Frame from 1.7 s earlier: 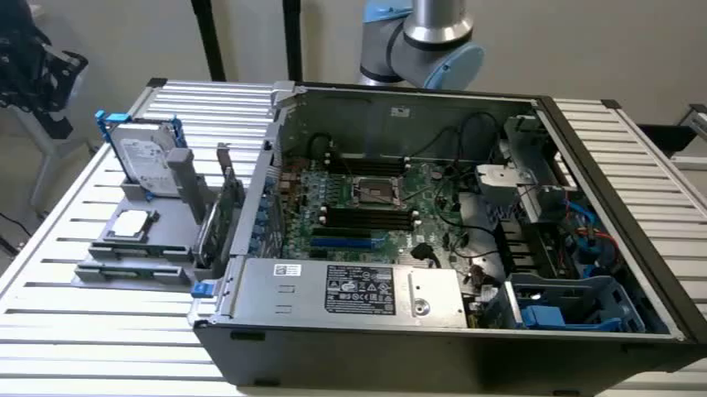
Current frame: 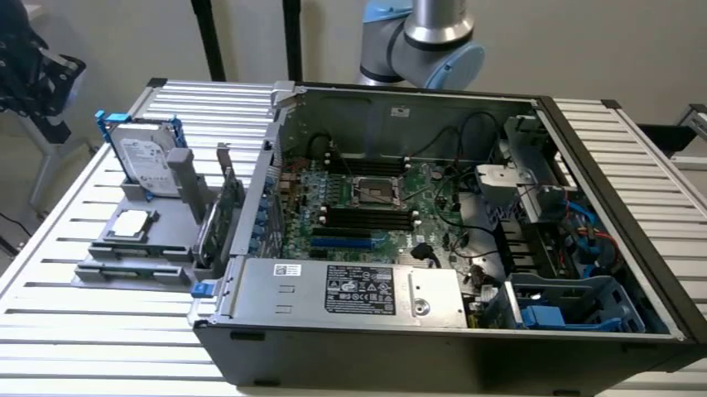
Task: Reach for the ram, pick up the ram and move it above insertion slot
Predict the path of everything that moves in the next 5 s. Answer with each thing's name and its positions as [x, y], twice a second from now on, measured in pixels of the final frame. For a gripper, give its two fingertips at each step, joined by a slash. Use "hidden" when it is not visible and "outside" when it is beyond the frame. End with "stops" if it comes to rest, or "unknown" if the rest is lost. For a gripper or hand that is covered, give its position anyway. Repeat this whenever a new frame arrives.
gripper: [64, 138]/[63, 138] [62, 146]/[61, 146] [67, 155]/[66, 155] [79, 161]/[78, 161] [93, 169]/[92, 169] [100, 177]/[100, 177] [103, 184]/[103, 184] stops

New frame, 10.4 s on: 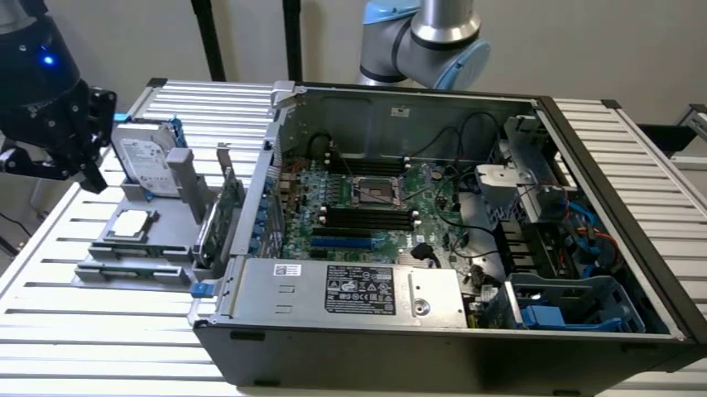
gripper: [96, 188]/[96, 189] [96, 189]/[95, 189] [96, 189]/[95, 189] [98, 187]/[94, 192] [103, 186]/[92, 200] [107, 192]/[96, 205] [110, 197]/[100, 211] [113, 203]/[103, 216] [116, 208]/[106, 221] [118, 213]/[109, 226] [119, 218]/[111, 231]

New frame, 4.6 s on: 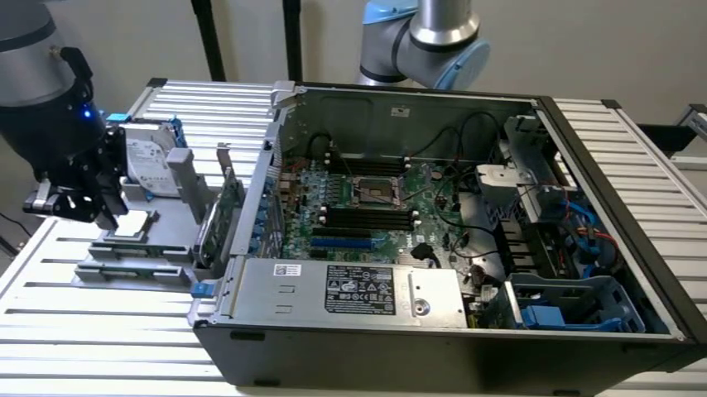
gripper: [118, 214]/[109, 227] [120, 219]/[111, 232] [121, 223]/[112, 236] [121, 228]/[113, 241] [122, 232]/[114, 245] [124, 236]/[116, 249] [126, 241]/[118, 254] [127, 247]/[119, 260] [129, 253]/[121, 266] [131, 258]/[123, 271] [133, 262]/[126, 275]

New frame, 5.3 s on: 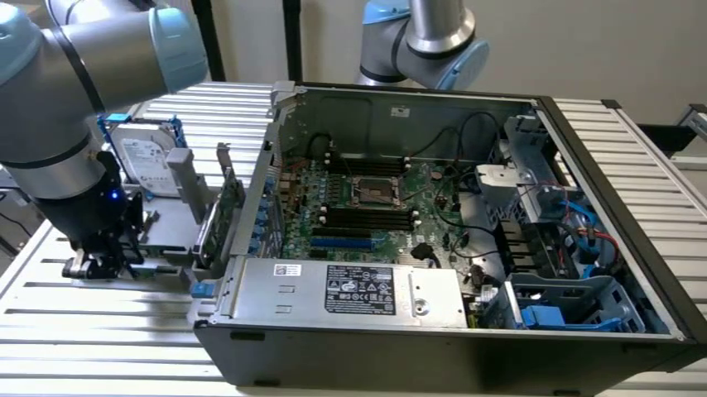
green RAM stick: [130, 272] [130, 272] [130, 272] [130, 272] [130, 272] [130, 272] [130, 272] [129, 271] [126, 266] [123, 261] [120, 252]
gripper: [135, 264]/[128, 277] [136, 266]/[129, 279] [137, 268]/[131, 279] [135, 272]/[133, 275] [135, 272]/[133, 276] [135, 273]/[134, 275] [135, 273]/[134, 275] [134, 272]/[133, 274] [132, 269]/[131, 271] [128, 262]/[127, 264] [122, 252]/[121, 255]

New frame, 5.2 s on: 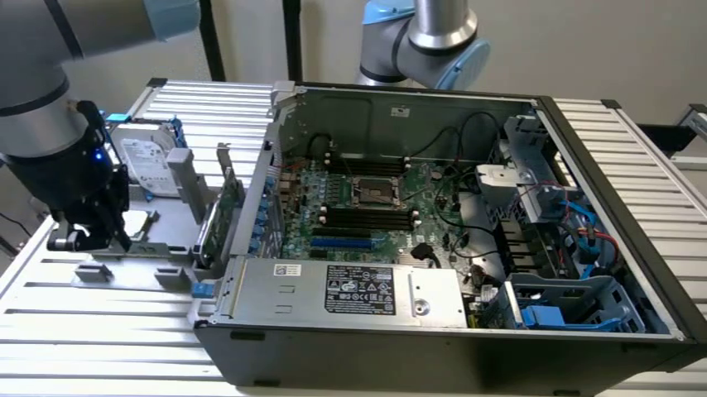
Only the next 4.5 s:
green RAM stick: [118, 248] [119, 238] [122, 225] [125, 213] [128, 198] [132, 183] [149, 175] [170, 170] [192, 169] [210, 169]
gripper: [121, 248]/[120, 251] [122, 238]/[121, 240] [126, 226]/[125, 228] [130, 213]/[128, 216] [134, 199]/[133, 202] [140, 184]/[139, 187] [155, 173]/[154, 175] [177, 170]/[176, 172] [199, 168]/[199, 171] [222, 168]/[221, 170]

